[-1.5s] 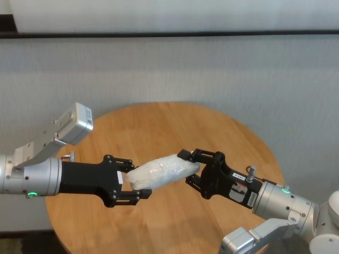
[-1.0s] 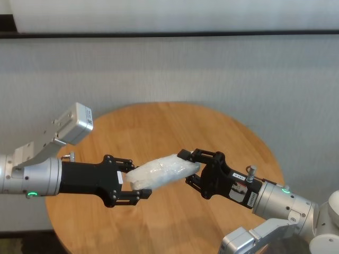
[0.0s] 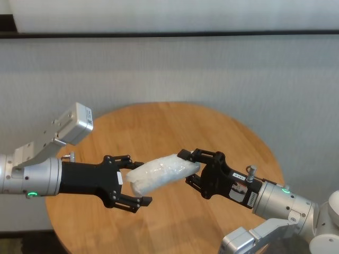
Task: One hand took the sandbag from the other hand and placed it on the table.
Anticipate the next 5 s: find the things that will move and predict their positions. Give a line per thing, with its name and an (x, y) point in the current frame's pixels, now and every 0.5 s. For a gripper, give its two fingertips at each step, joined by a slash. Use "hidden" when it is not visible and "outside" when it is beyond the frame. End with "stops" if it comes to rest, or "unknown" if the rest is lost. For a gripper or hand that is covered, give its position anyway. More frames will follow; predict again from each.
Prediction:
white plastic-wrapped sandbag: (162, 173) (162, 173) (162, 173) (162, 172) (163, 171) (163, 171) (169, 160) (178, 147) (186, 134) (210, 126) (234, 118)
left gripper: (144, 165)/(152, 199) (143, 163)/(151, 199) (141, 161)/(150, 198) (137, 157)/(146, 195) (120, 143)/(134, 179) (92, 149)/(114, 178) (86, 151)/(110, 179) stops
right gripper: (179, 153)/(179, 171) (179, 153)/(179, 171) (179, 153)/(179, 171) (179, 153)/(179, 171) (179, 153)/(179, 171) (180, 153)/(180, 171) (187, 145)/(186, 162) (195, 133)/(193, 151) (204, 122)/(201, 139) (227, 117)/(221, 132) (250, 113)/(241, 125)

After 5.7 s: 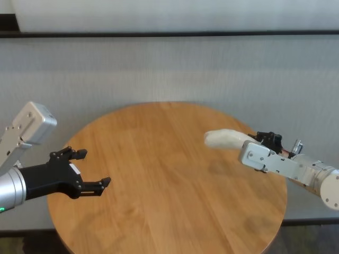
white plastic-wrapped sandbag: (233, 141) (235, 148) (235, 155) (233, 160) (233, 162) (230, 167) (231, 164) stops
right gripper: (247, 135)/(239, 149) (249, 142)/(240, 157) (248, 148)/(239, 163) (247, 153)/(238, 168) (247, 156)/(237, 170) (245, 160)/(235, 174) (246, 157)/(236, 171) (246, 158)/(236, 171) (247, 157)/(236, 174) (249, 155)/(236, 178) (251, 152)/(234, 180)

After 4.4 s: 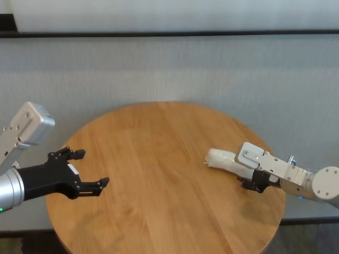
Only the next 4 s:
right gripper: (248, 156)/(237, 178) (250, 152)/(235, 179) (252, 149)/(233, 181) (252, 128)/(228, 161) (251, 94)/(222, 126) (248, 99)/(222, 130) (247, 101)/(222, 132) stops

